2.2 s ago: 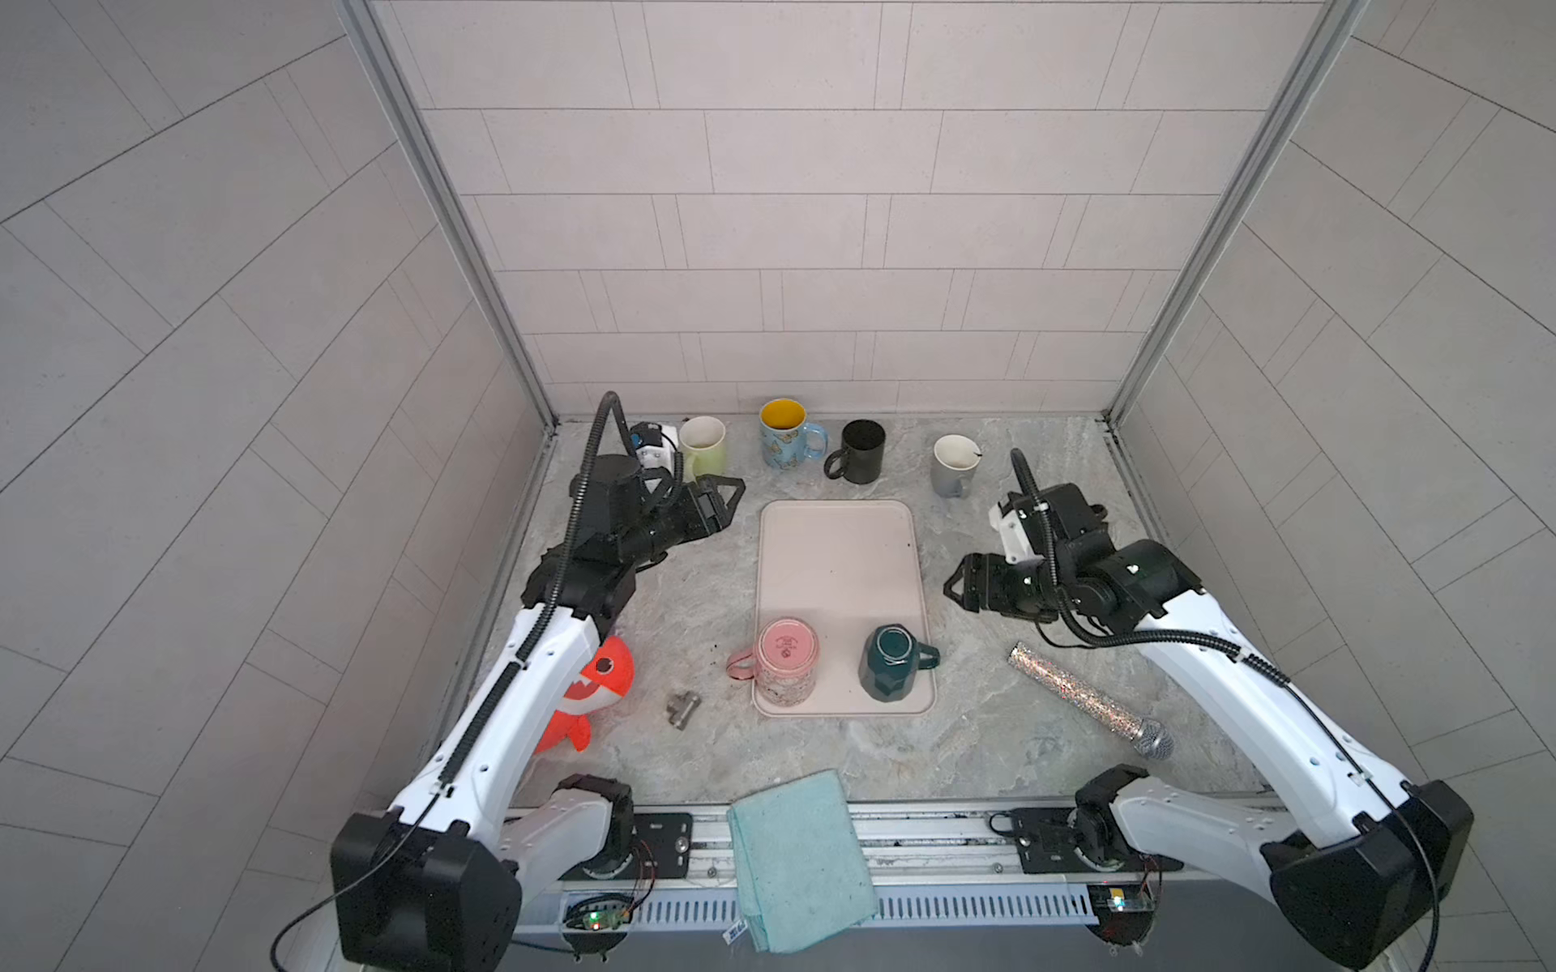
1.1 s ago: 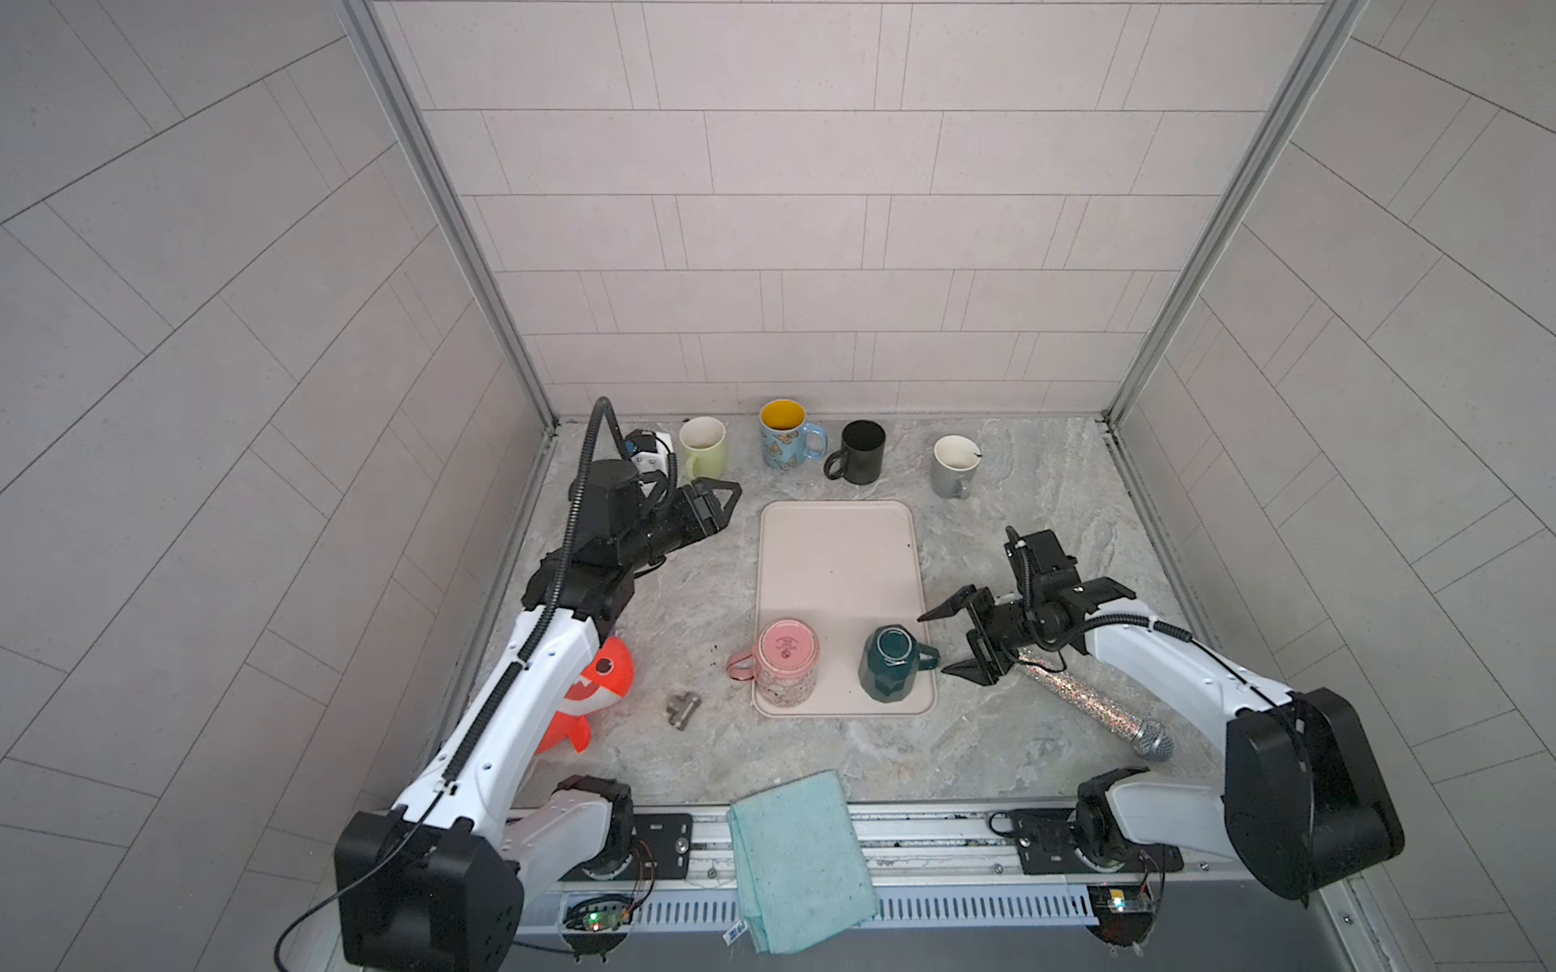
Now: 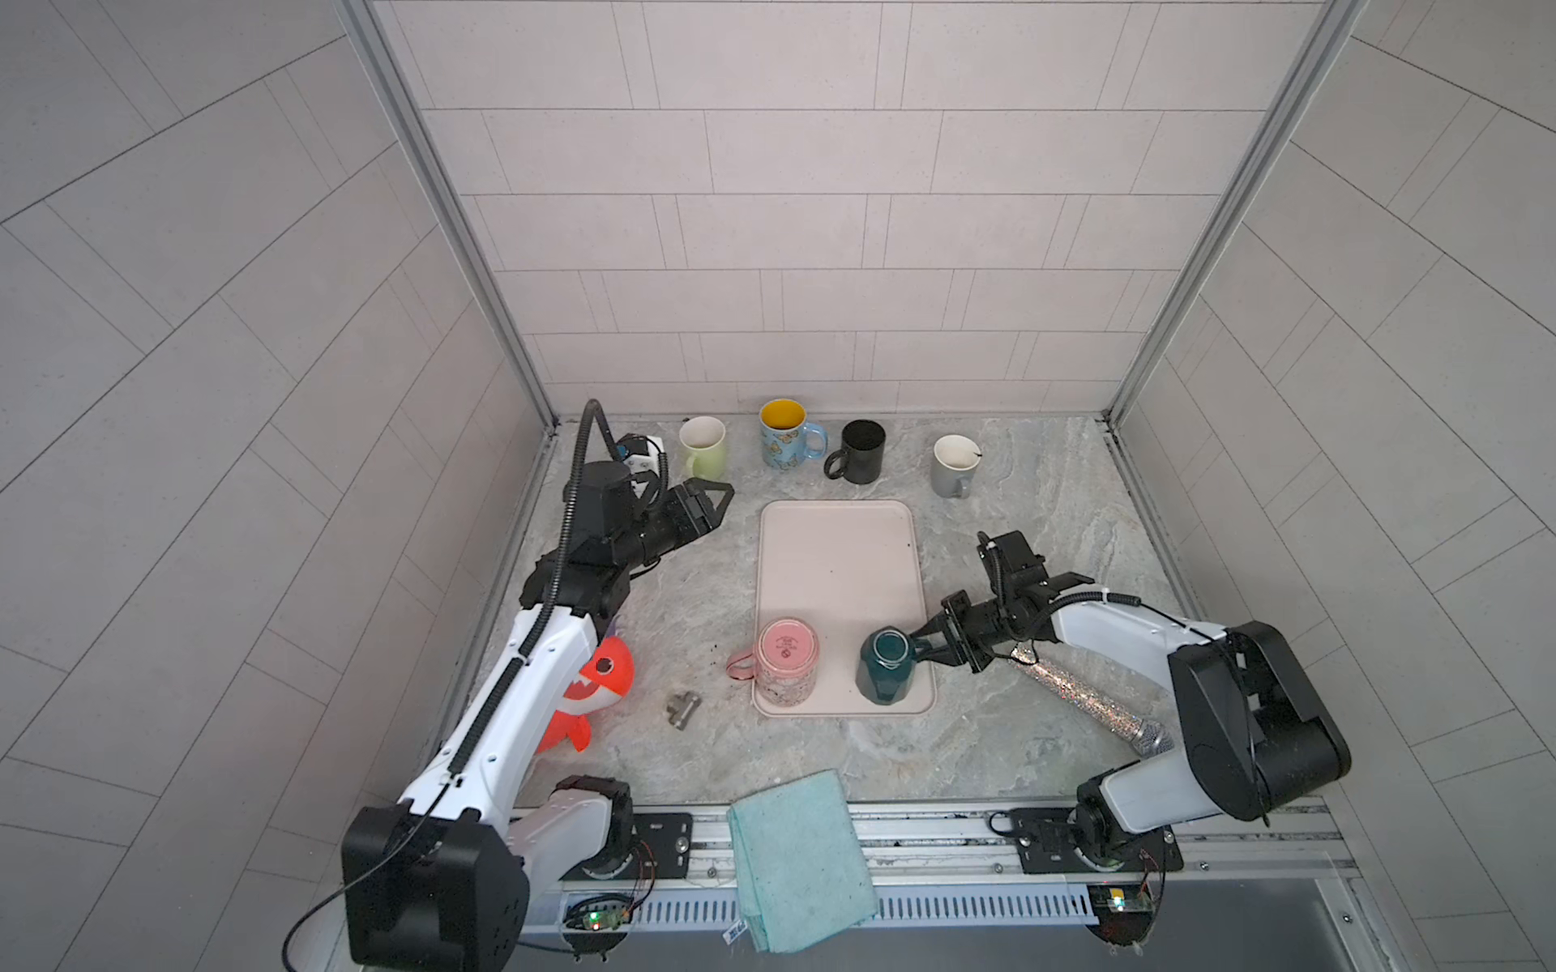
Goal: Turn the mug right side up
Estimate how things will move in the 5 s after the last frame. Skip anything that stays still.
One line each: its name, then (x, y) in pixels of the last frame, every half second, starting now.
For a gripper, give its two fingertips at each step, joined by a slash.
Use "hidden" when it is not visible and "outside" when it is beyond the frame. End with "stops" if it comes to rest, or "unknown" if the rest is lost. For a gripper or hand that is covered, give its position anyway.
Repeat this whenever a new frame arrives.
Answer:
dark teal mug: (887, 663) (902, 671) (909, 629) (879, 602) (857, 587) (845, 582) (833, 578) (837, 578) (843, 574) (826, 568) (822, 566)
left gripper: (734, 486)/(729, 493) (732, 488)/(727, 496) (732, 488)/(727, 496) (749, 484)/(745, 492) (773, 483)/(773, 492) (787, 501)/(786, 515) (802, 519)/(800, 539) (813, 529)/(809, 553) stops
right gripper: (909, 637)/(914, 654) (902, 629)/(912, 642) (885, 586)/(895, 598) (845, 573)/(854, 583) (818, 580)/(827, 590) (805, 576)/(815, 586) (792, 572)/(802, 582) (792, 575)/(801, 585) (795, 572)/(804, 582) (795, 559)/(811, 575) (799, 548)/(820, 573)

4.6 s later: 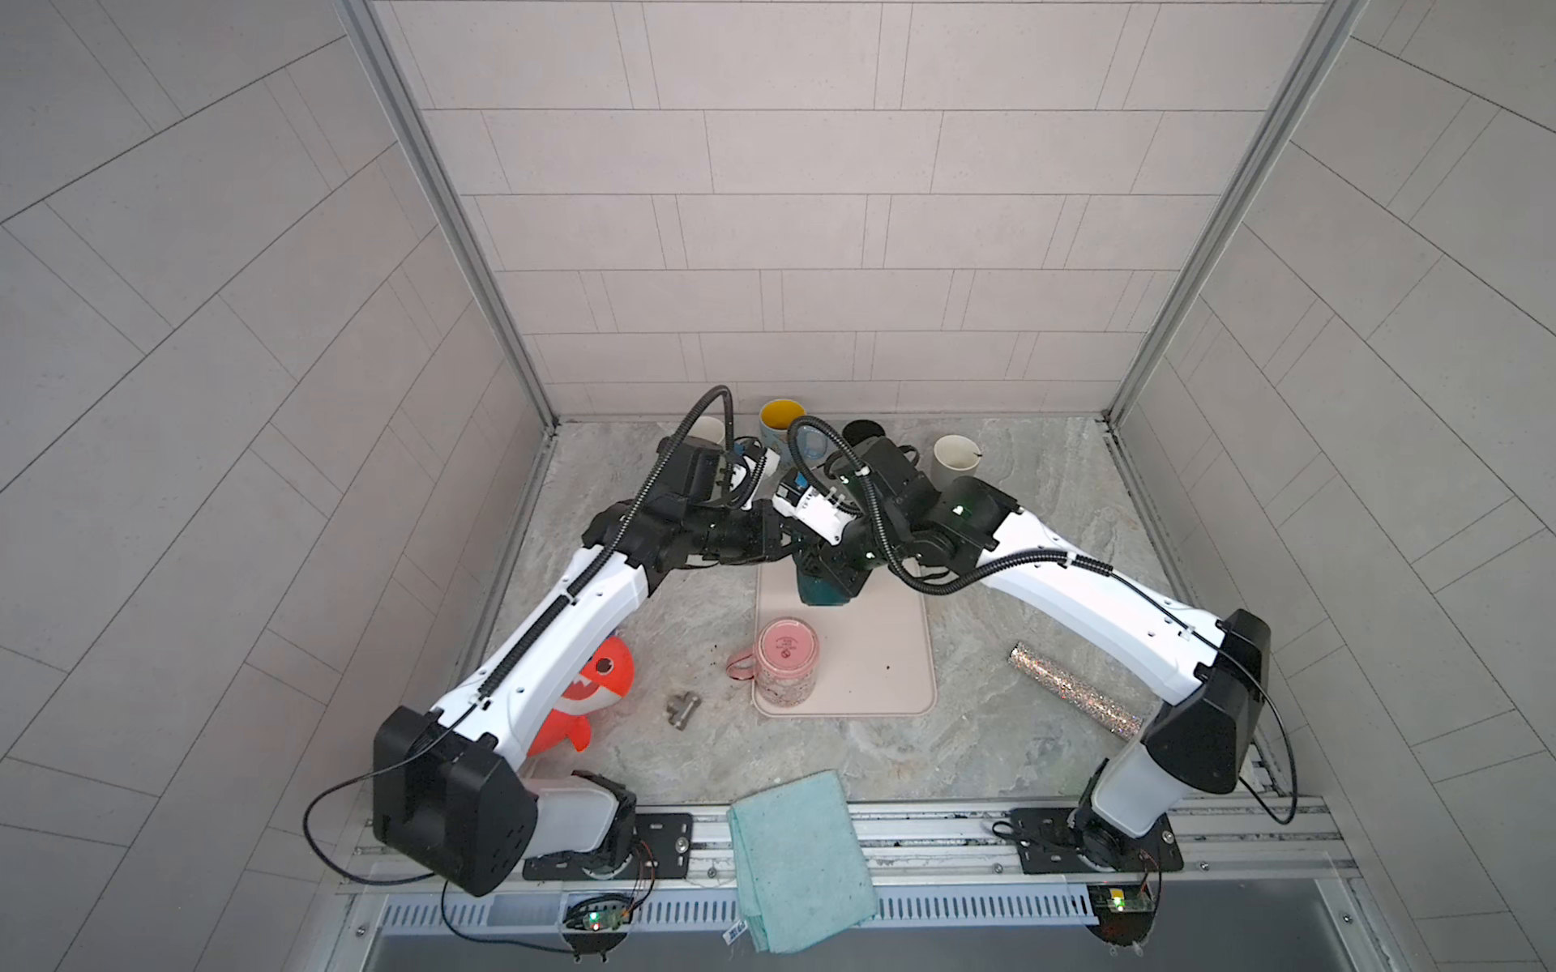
dark teal mug: (822, 566) (821, 563) (798, 521) (702, 502) (659, 495) (658, 479) (654, 470) stops
left gripper: (810, 535)/(807, 544) (813, 532)/(811, 542) (786, 498)/(786, 507) (689, 490)/(695, 497) (648, 486)/(657, 491) (651, 478)/(661, 480) (649, 472)/(659, 475) stops
right gripper: (795, 556)/(812, 573) (802, 547)/(823, 573) (830, 549)/(846, 569) (838, 552)/(853, 569) (847, 551)/(861, 568) (851, 546)/(863, 563) stops

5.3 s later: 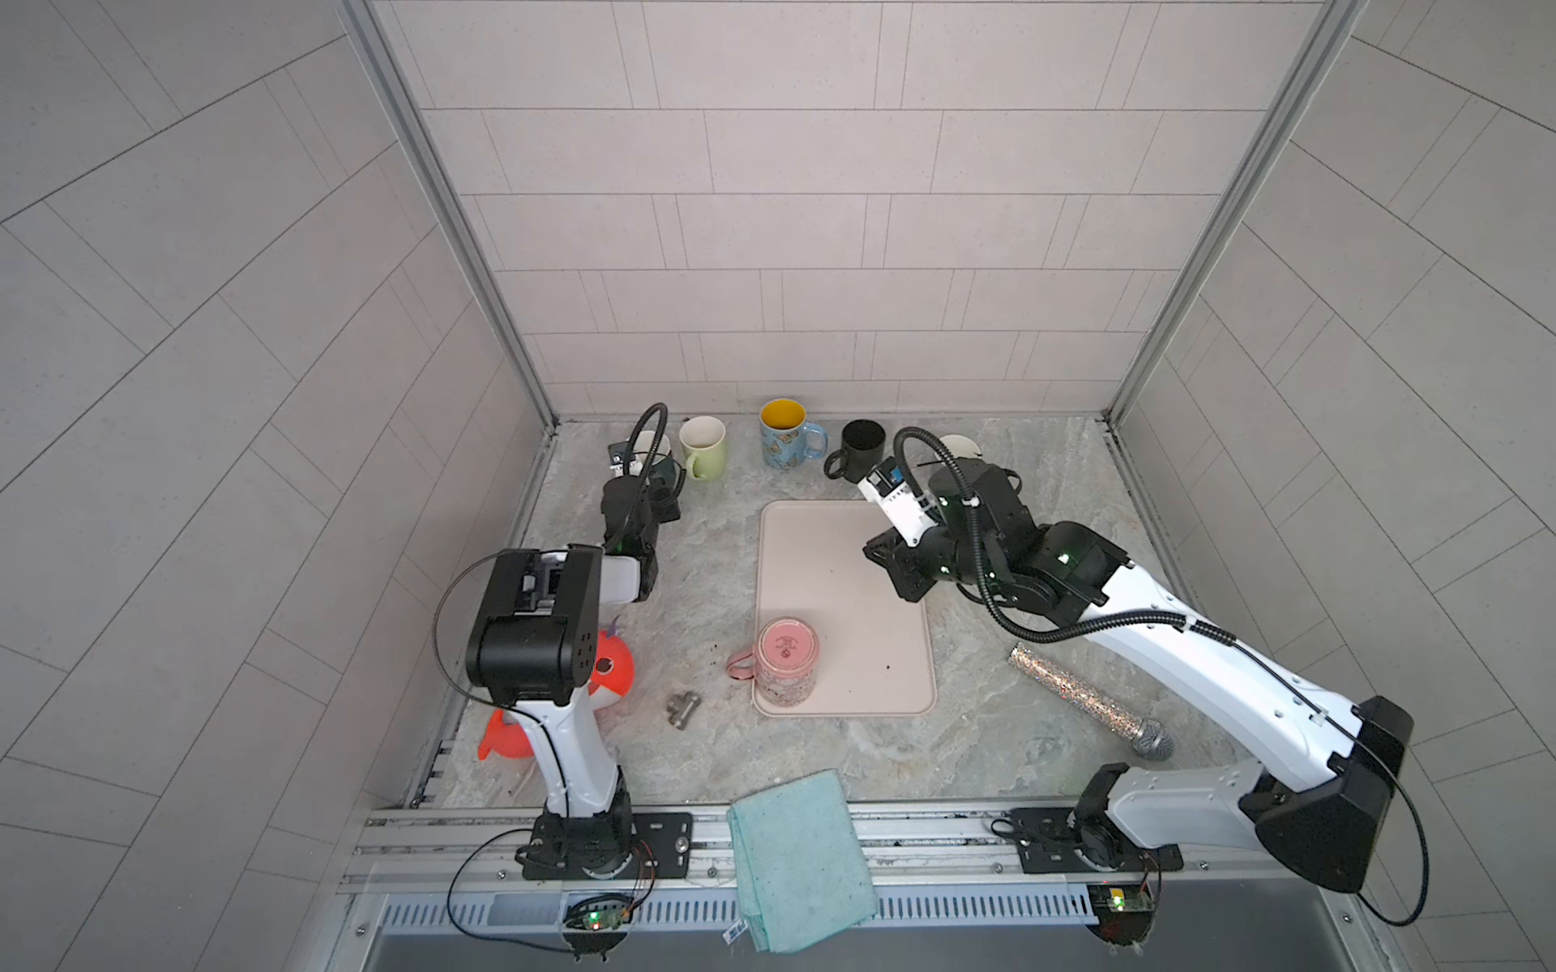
pink mug: (783, 661) (783, 661) (783, 661) (783, 661) (783, 661) (783, 661) (786, 670) (791, 661) (794, 615) (802, 576) (800, 577)
left gripper: (639, 471)/(671, 476) (671, 520)/(681, 534) (703, 569)/(691, 591) (715, 619)/(704, 651) (732, 636)/(725, 676) (750, 637)/(743, 676) (760, 645)/(755, 668) (769, 631)/(763, 646) (793, 573)/(787, 586) (828, 531)/(824, 541) (839, 560)/(842, 567)
right gripper: (863, 547)/(875, 564) (863, 556)/(875, 571) (863, 564)/(875, 579) (863, 573)/(874, 586) (860, 577)/(870, 590) (857, 578)/(867, 590) (856, 578)/(866, 590) (857, 578)/(867, 590) (866, 577)/(874, 589) (877, 564)/(884, 576) (884, 533)/(888, 546)

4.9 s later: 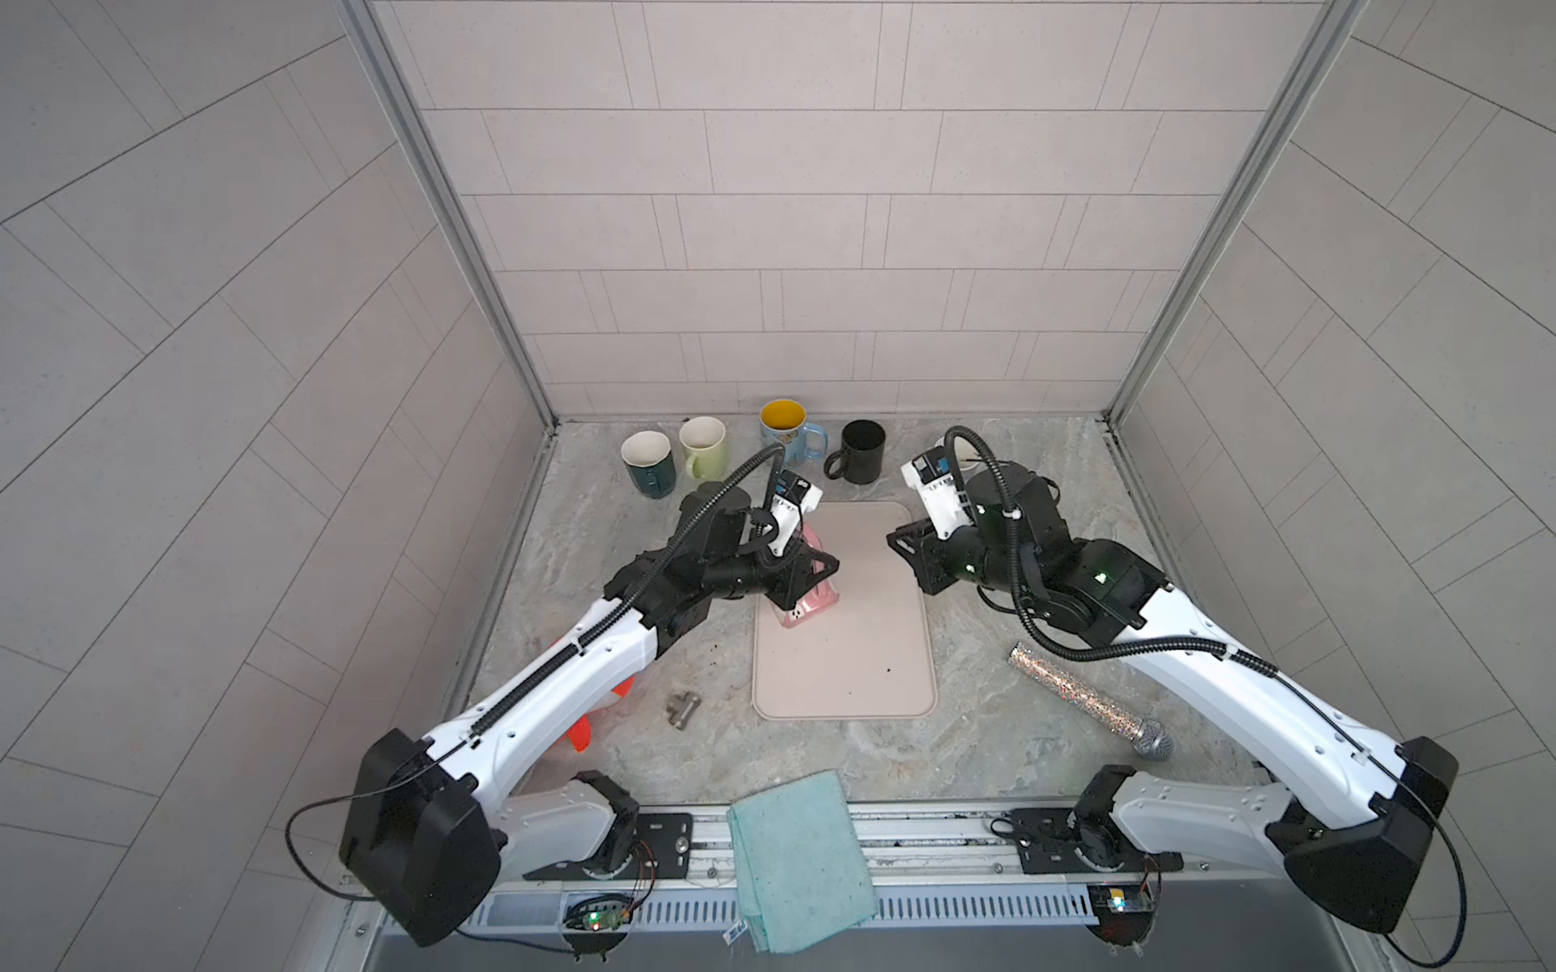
pink mug: (797, 578) (819, 570) (829, 561) (831, 564) (823, 566) (813, 568) (810, 567) (832, 574) (878, 591) (974, 551) (1015, 519)
left gripper: (836, 559)/(839, 566) (856, 565)/(862, 573) (863, 559)/(870, 569) (865, 561)/(872, 571) (860, 564)/(867, 574) (851, 571)/(859, 581) (848, 570)/(859, 585) (845, 549)/(872, 558) (842, 517)/(868, 530) (795, 479)/(819, 491) (783, 478)/(804, 486)
right gripper: (887, 535)/(892, 547) (862, 526)/(858, 542) (846, 532)/(844, 556) (843, 535)/(841, 559) (838, 540)/(836, 564) (833, 552)/(834, 567) (832, 556)/(834, 567) (853, 555)/(855, 566) (887, 560)/(890, 572) (979, 528)/(981, 540) (1009, 501)/(1016, 509)

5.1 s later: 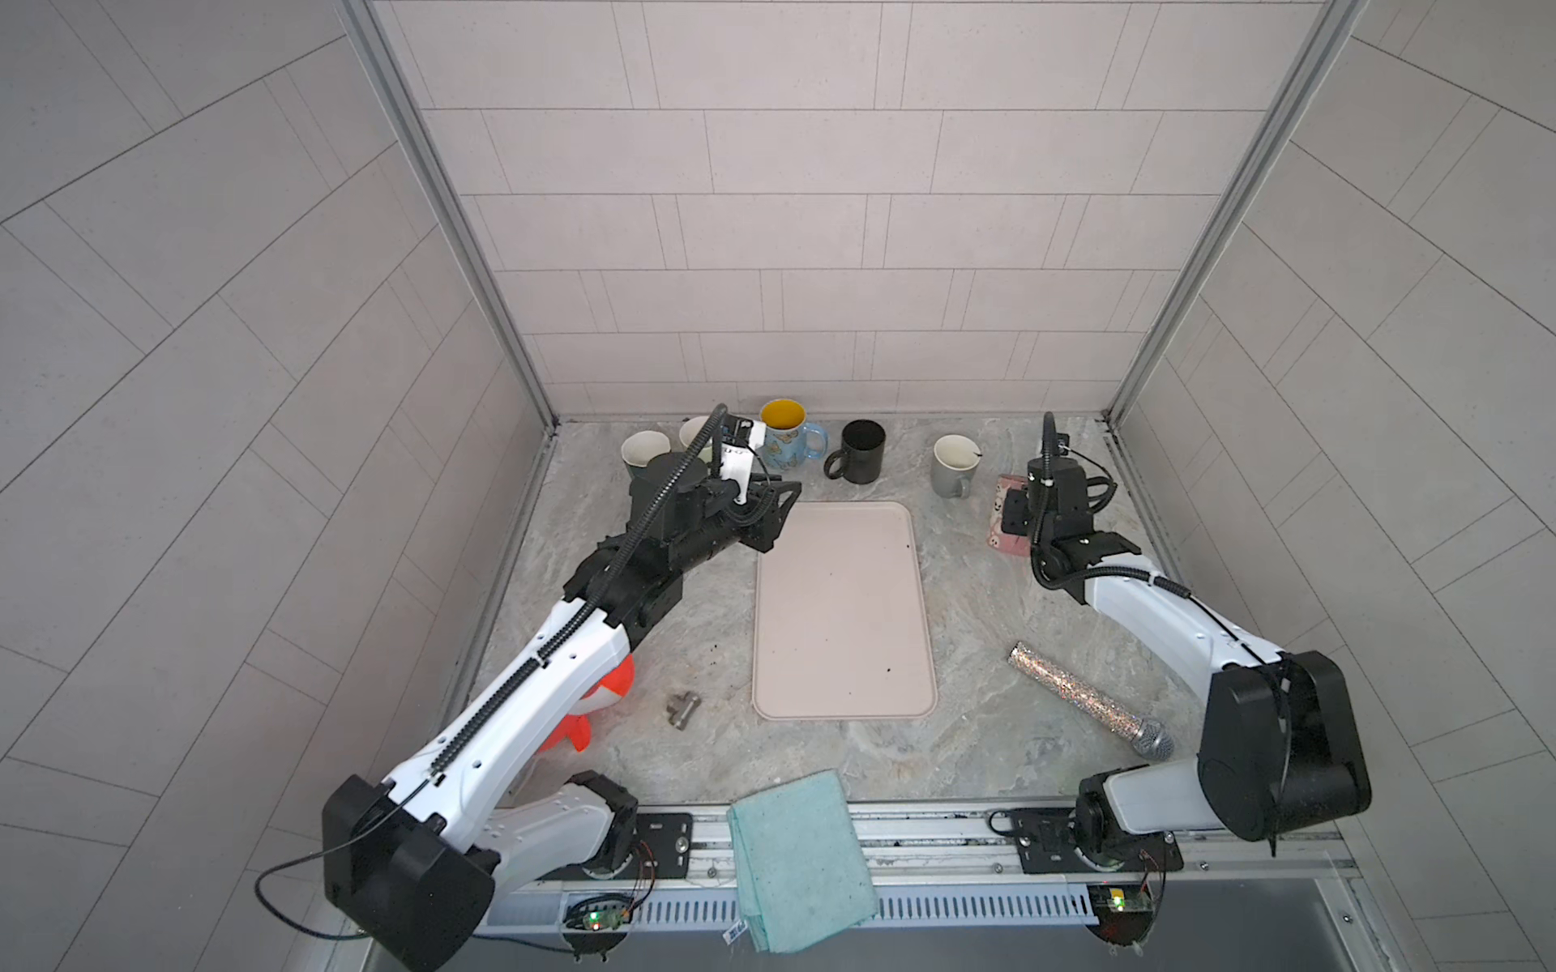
pink mug: (1019, 515) (1010, 484) (1007, 463) stops
left gripper: (783, 479)/(802, 486) (771, 474)/(787, 479) (763, 471)/(777, 478) (763, 471)/(777, 479) (765, 473)/(782, 479) (766, 478)/(781, 484) (735, 483)/(753, 486) (635, 528)/(671, 531) (603, 551)/(665, 554) stops
right gripper: (1011, 498)/(1019, 505) (1005, 480)/(1014, 484) (998, 468)/(1008, 471) (997, 470)/(1008, 473) (999, 475)/(1014, 477) (999, 488)/(1022, 490) (1009, 487)/(1039, 487) (1004, 533)/(1045, 535) (1000, 564)/(1051, 564) (999, 561)/(1055, 561) (999, 551)/(1057, 551)

